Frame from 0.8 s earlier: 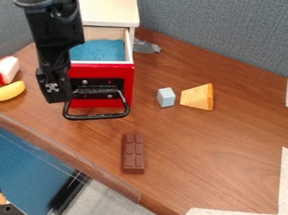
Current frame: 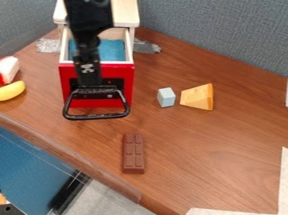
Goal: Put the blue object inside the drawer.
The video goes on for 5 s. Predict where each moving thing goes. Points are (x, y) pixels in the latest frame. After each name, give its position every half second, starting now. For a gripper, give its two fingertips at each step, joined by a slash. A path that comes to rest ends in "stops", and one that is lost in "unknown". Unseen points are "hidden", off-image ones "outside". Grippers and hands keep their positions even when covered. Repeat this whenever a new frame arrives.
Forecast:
light blue cube: (166, 97) (166, 97) (166, 97) (166, 97) (166, 97) (166, 97) (166, 97) (166, 97) (166, 97) (165, 94) (169, 71)
black robot gripper: (90, 85)/(89, 63) (126, 85)/(119, 61) (157, 85)/(144, 61) (175, 87)/(160, 65) (177, 97)/(164, 75) (178, 100)/(165, 79) (178, 101)/(166, 80) (176, 104)/(165, 85) (172, 106)/(164, 91) (172, 102)/(165, 88) (177, 81)/(169, 66)

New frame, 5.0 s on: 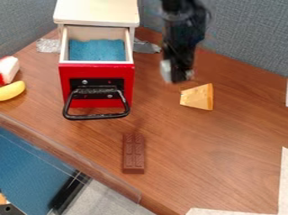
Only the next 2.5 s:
light blue cube: (169, 71) (117, 42) (76, 32) (83, 41) (84, 50) (85, 58)
black robot gripper: (177, 81)/(169, 66) (126, 51)/(116, 36) (86, 41)/(74, 26) (91, 47)/(81, 33) (92, 46)/(80, 30) (93, 45)/(80, 27)

